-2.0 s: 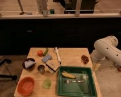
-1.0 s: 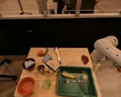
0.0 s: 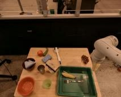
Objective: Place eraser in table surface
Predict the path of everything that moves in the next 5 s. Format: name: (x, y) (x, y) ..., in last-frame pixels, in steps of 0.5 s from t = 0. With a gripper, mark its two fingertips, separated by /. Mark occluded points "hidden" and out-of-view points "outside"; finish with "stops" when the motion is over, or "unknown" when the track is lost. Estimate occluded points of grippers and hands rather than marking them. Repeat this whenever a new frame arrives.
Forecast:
robot's right gripper: (94, 70)/(90, 57) (87, 68)/(86, 55) (78, 66)/(80, 54) (75, 66)/(78, 55) (74, 66)/(77, 55) (65, 67)/(69, 56) (60, 69)/(64, 58) (59, 70)/(64, 59) (56, 72)/(61, 61) (54, 73)/(59, 62) (53, 73)/(59, 62)

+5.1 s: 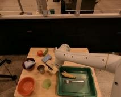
whiteboard eraser: (52, 66) (52, 66) (52, 65) (51, 64) (51, 63) (53, 61) (56, 58) (57, 57) (59, 57) (65, 57) (71, 59)
robot's right gripper: (53, 73)/(59, 62) (55, 71)/(59, 65) (56, 68)/(57, 67) (57, 67)/(57, 67) (57, 65)/(58, 65) (59, 63)/(59, 62) (62, 59)/(62, 58) (62, 58)/(62, 58) (63, 58)/(63, 57) (72, 58)/(72, 57) (76, 60)/(76, 59)

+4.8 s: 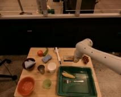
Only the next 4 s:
whiteboard eraser: (69, 59) (73, 59) (74, 58) (72, 58) (71, 58) stops
robot's right gripper: (74, 59)/(74, 59) (78, 60)/(78, 59) (78, 59)/(78, 58) (76, 59)/(76, 58) (75, 59)/(75, 58) (75, 59)/(75, 58) (74, 59)/(75, 58) (74, 59)/(74, 58) (74, 62)/(74, 56)

